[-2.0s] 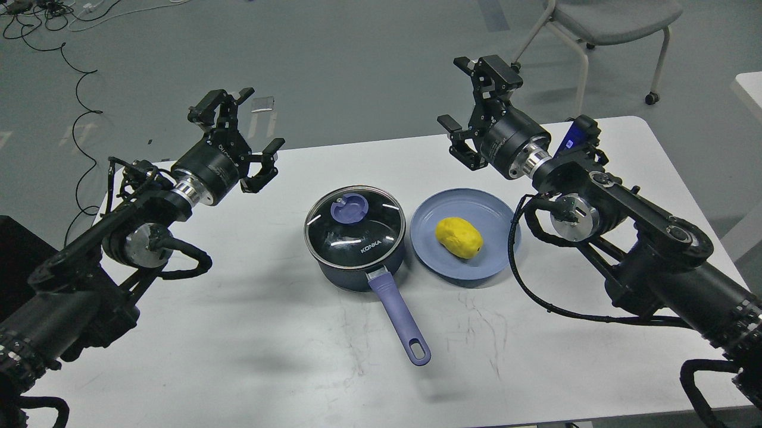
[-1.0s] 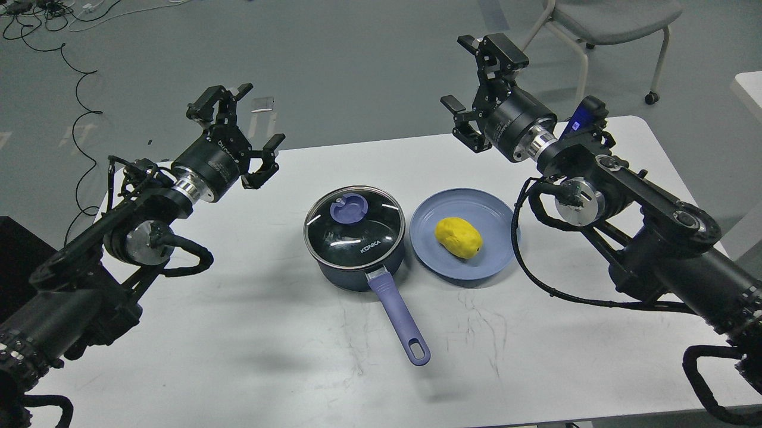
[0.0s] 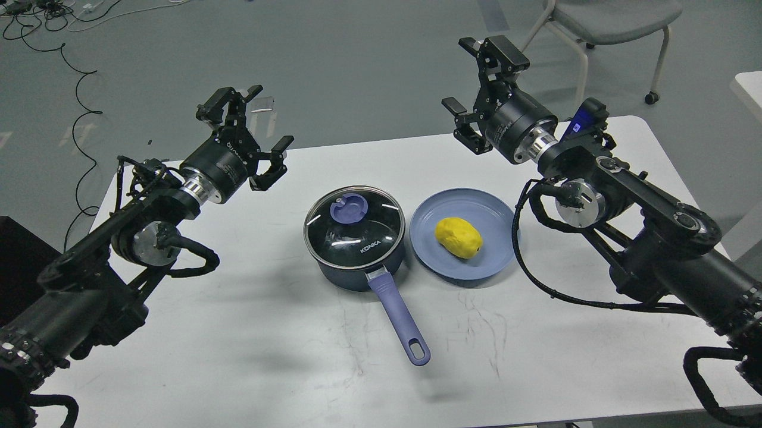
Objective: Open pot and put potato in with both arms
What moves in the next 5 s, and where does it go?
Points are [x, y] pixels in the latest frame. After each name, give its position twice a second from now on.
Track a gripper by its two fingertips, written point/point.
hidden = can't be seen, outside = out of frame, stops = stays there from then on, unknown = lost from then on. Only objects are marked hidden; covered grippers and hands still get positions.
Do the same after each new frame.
glass lid with blue knob: [355, 226] [355, 226] [355, 226] [355, 226] [355, 226] [355, 226] [355, 226] [356, 227] [354, 223] [304, 186] [251, 219]
robot's left gripper: [259, 86]/[290, 132] [311, 78]/[302, 107] [336, 117]/[308, 118] [375, 195]/[344, 164] [367, 216]/[337, 187] [367, 228]/[338, 197] [373, 228]/[344, 198] [373, 226]/[356, 208] [371, 218]/[355, 202] [313, 182]/[295, 165] [258, 212]/[239, 199]
robot's right gripper: [459, 40]/[442, 96] [470, 40]/[452, 95] [522, 49]/[502, 102] [529, 55]/[509, 107] [534, 53]/[513, 105] [535, 54]/[514, 106] [536, 56]/[515, 107] [539, 59]/[518, 110] stops

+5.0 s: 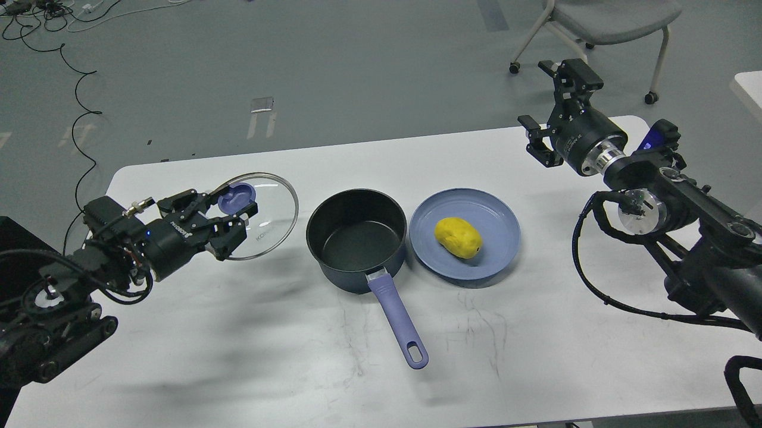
glass lid with blue knob: [252, 216] [231, 260] [232, 271] stops
yellow potato: [458, 238] [458, 238] [458, 238] [458, 238] [458, 238] [458, 238] [458, 238] [458, 238] [459, 237] [458, 228] [418, 192]
robot's left gripper: [259, 209]/[240, 197] [241, 255]/[222, 244] [246, 262]/[224, 251] [250, 269]/[219, 253] [242, 238]/[205, 225] [194, 10]/[188, 50] [184, 9]/[195, 62] [180, 22]/[195, 75] [177, 33]/[192, 84] [170, 35]/[185, 86] [169, 37]/[185, 87]
robot's right gripper: [539, 62]/[518, 113] [539, 63]/[518, 113] [539, 63]/[519, 114] [539, 64]/[519, 114] [535, 66]/[516, 117] [467, 126]/[494, 147] [471, 219]/[507, 205] [452, 243]/[485, 222] [446, 240]/[469, 225] [449, 244]/[467, 231] [414, 170]/[433, 156]

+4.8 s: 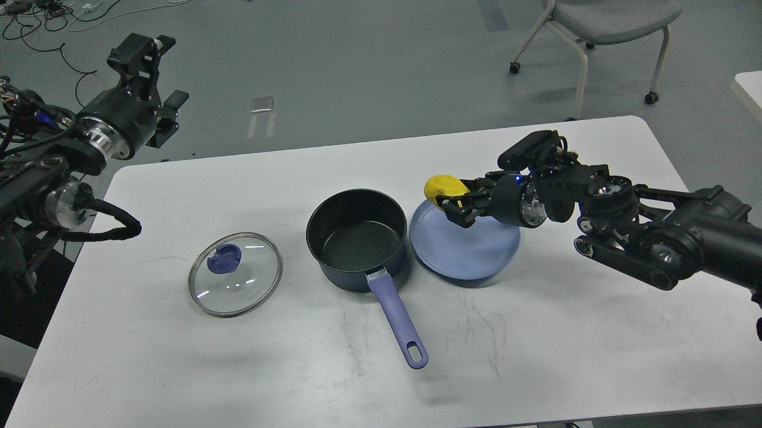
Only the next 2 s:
yellow potato: [448, 193] [353, 191] [365, 243] [373, 245] [374, 250]
robot's left gripper: [170, 37]/[185, 88] [169, 37]/[184, 87] [162, 38]/[177, 88] [224, 38]/[239, 88] [240, 70]/[265, 117]
robot's right gripper: [436, 200]/[454, 187] [346, 202]/[365, 185] [343, 236]/[376, 205] [346, 89]/[383, 102] [475, 32]/[456, 88]

